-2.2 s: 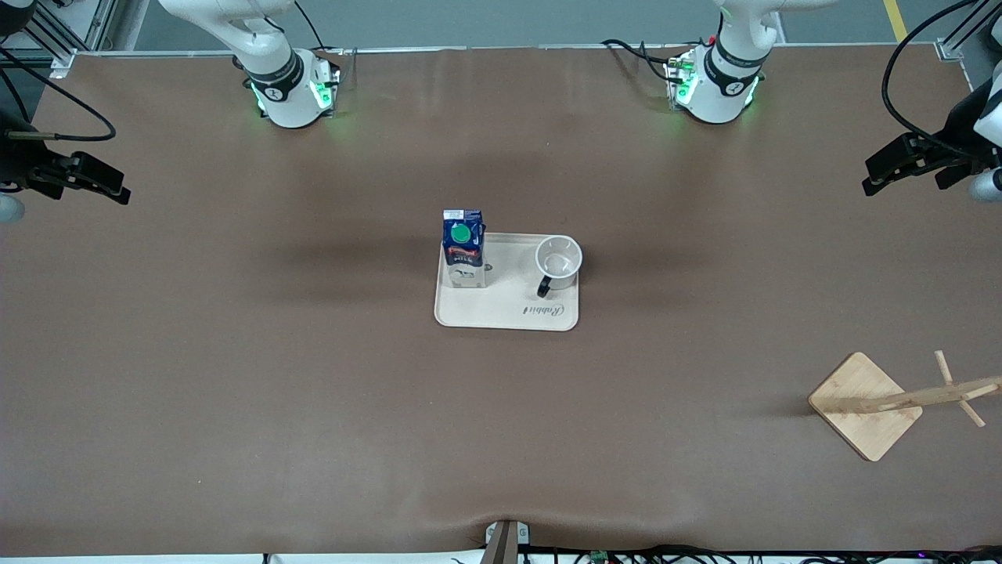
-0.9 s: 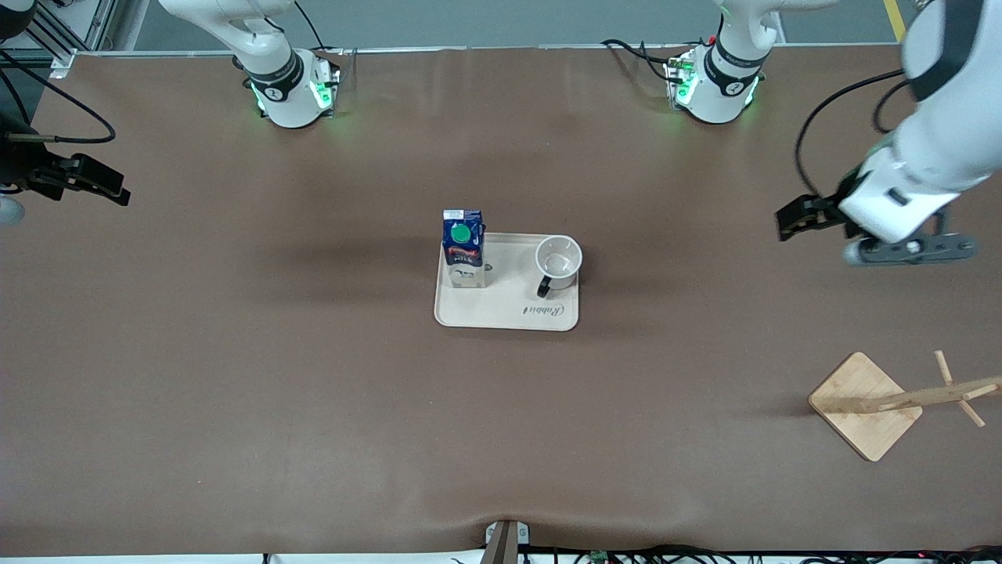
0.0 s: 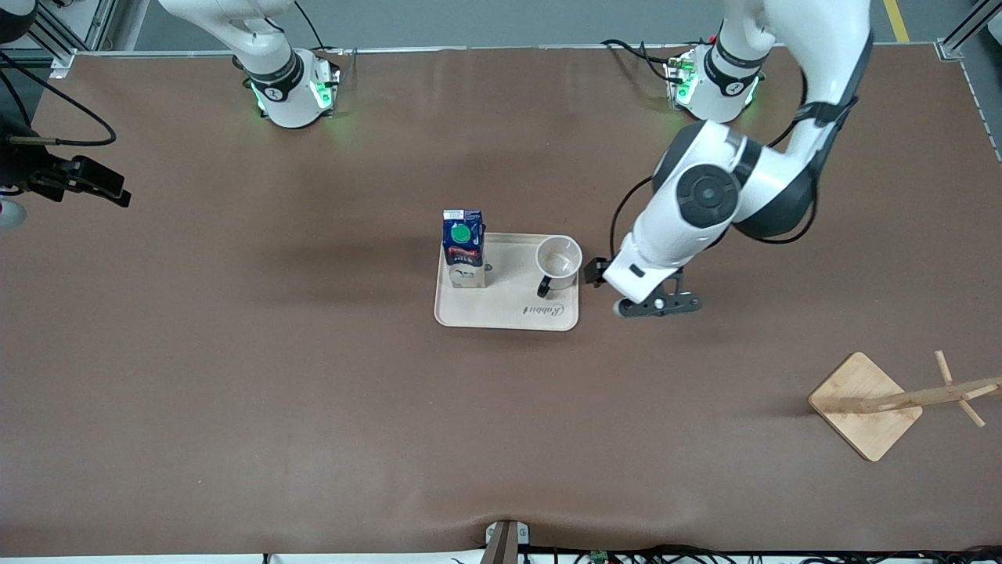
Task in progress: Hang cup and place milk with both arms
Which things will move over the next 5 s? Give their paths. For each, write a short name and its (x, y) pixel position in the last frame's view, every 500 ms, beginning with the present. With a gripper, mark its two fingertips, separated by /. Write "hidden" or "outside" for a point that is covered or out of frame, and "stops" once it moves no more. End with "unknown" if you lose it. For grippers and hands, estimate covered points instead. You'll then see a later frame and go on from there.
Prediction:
white smiley mug: (557, 262) (557, 262) (557, 262) (557, 269) (578, 286) (676, 311) (786, 332) (888, 342) (917, 344) (930, 353) (931, 364)
robot's left gripper: (597, 280)/(644, 277) (563, 275)/(599, 276) (557, 265)/(583, 269) (568, 267)/(571, 268) (598, 284)/(601, 284) (704, 310)/(708, 310) (819, 322)/(823, 322) (929, 331)/(934, 330) (949, 330)/(953, 330) (968, 341)/(972, 340) (962, 352)/(966, 352)
robot's right gripper: (64, 196)/(126, 201) (65, 196)/(126, 201) (70, 201)/(131, 206) (95, 215)/(153, 219) (107, 212)/(165, 215) (135, 218)/(195, 215) (202, 230)/(256, 223) (283, 242)/(334, 228) (364, 240)/(415, 231) (420, 231)/(467, 223) (445, 225)/(489, 217)

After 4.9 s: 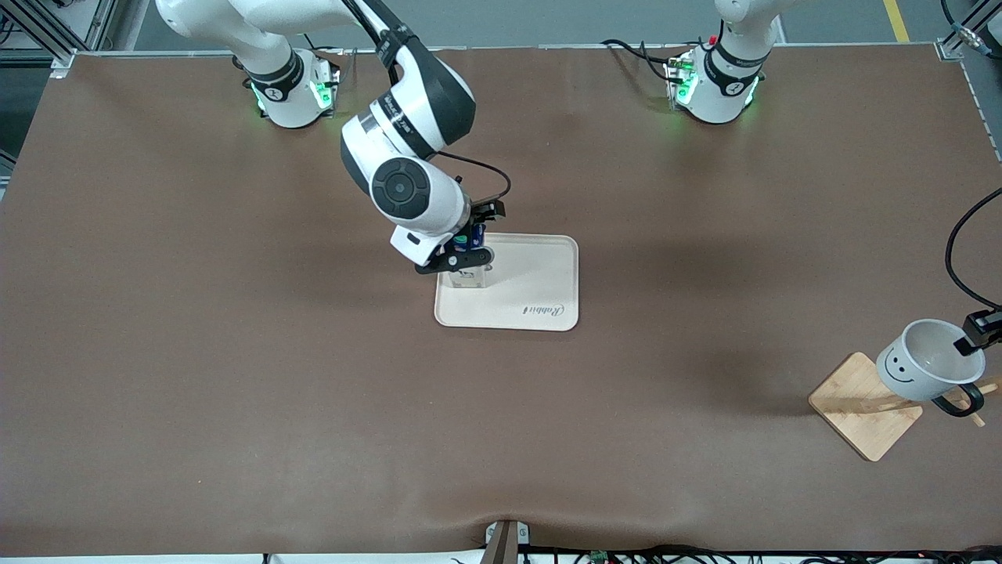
white smiley mug: (930, 362) (935, 370) (932, 381) (941, 397) (937, 386) (937, 393) (939, 398) (941, 403) (937, 391) (941, 404) (941, 403)
robot's left gripper: (962, 349)/(966, 349) (966, 356)/(969, 355) (964, 358)/(968, 357) (938, 364)/(968, 358) (909, 364)/(964, 358) (897, 318)/(955, 314) (893, 280)/(954, 278) (872, 262)/(939, 262) (866, 233)/(934, 230) (869, 229)/(936, 226) (874, 231)/(942, 227)
robot's right gripper: (445, 225)/(491, 216) (444, 227)/(488, 219) (437, 226)/(483, 218) (408, 245)/(455, 242) (391, 248)/(438, 251) (425, 239)/(471, 241) (430, 235)/(476, 237) (435, 232)/(480, 233) (439, 232)/(484, 233) (447, 234)/(482, 235) (447, 233)/(481, 234)

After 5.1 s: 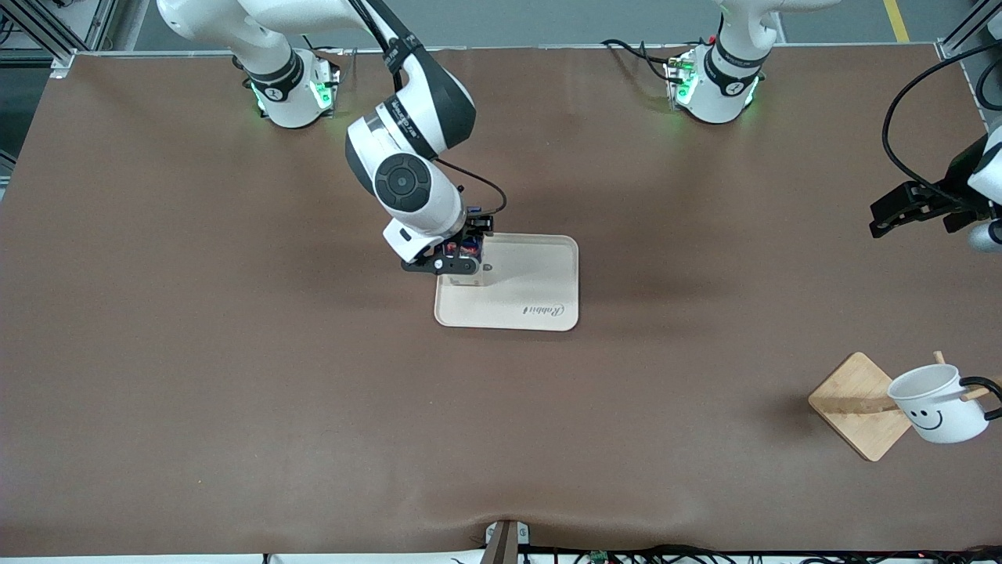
blue and white milk carton: (463, 248) (402, 254) (320, 261) (227, 265) (204, 266) (204, 265) (205, 264) (206, 261) stops
robot's left gripper: (876, 232)/(943, 227) (877, 233)/(945, 228) (869, 224)/(936, 219) (873, 219)/(940, 214) (859, 201)/(926, 199) (857, 193)/(924, 191) (847, 199)/(912, 198) (843, 212)/(908, 210) (850, 221)/(916, 220) (848, 226)/(914, 225) (852, 231)/(918, 229)
robot's right gripper: (446, 231)/(480, 232) (409, 234)/(442, 237) (294, 250)/(326, 255) (192, 252)/(222, 259) (172, 253)/(200, 257) (174, 252)/(202, 256) (173, 255)/(201, 256) (166, 257)/(206, 258) (167, 257)/(206, 258) (167, 256)/(207, 257) (159, 260)/(199, 261)

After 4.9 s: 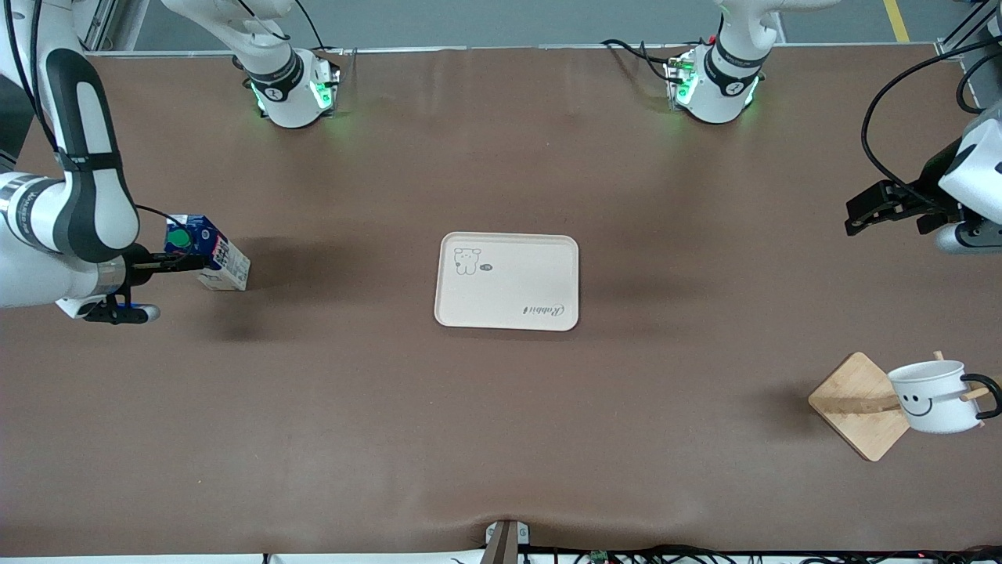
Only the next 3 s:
robot's right gripper: (164, 258)/(204, 259) (131, 281)/(176, 280) (68, 310)/(127, 305) (35, 208)/(101, 204) (65, 175)/(126, 174) (52, 182)/(116, 174) (51, 182)/(116, 174)

